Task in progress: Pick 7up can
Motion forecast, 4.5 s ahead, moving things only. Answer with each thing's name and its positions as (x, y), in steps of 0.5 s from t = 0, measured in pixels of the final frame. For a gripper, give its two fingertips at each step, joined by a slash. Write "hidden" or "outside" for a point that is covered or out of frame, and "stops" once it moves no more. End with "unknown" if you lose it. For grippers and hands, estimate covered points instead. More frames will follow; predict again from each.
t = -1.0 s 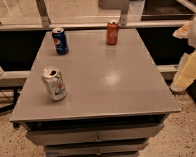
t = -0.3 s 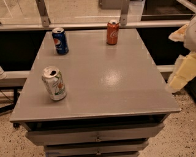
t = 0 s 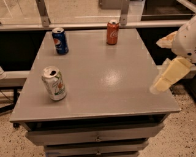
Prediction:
white 7up can: (54, 83) (54, 83) (54, 83) (54, 83) (54, 83) (54, 83) (54, 83) (54, 84) (54, 84) (60, 77)
robot gripper: (152, 90)/(157, 43) (124, 98)/(133, 56) (109, 99)/(120, 58) (100, 98)/(111, 56) (89, 97)/(101, 55) (70, 97)/(82, 55) (54, 99)/(68, 57) (47, 99)/(61, 63) (43, 92)/(53, 72) (51, 84)/(61, 65)

